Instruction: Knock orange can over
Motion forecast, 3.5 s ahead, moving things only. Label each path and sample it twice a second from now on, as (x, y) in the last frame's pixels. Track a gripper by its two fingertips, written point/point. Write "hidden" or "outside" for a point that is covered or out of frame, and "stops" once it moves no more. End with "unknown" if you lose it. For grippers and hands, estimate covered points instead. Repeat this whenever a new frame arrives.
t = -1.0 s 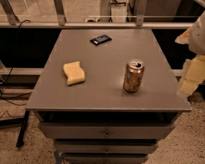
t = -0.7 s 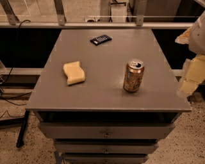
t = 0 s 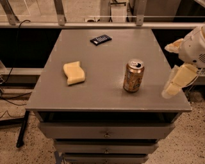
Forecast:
orange can: (134, 76) (134, 76) (134, 76) (132, 75) (118, 69) (108, 64) (110, 61) (112, 59)
robot gripper: (165, 95)/(166, 48) (151, 95)/(152, 52) (140, 94)/(143, 54) (130, 90)/(134, 53) (116, 81)/(122, 46) (110, 73)/(116, 39) (119, 70)/(125, 36) (128, 67)/(133, 32)

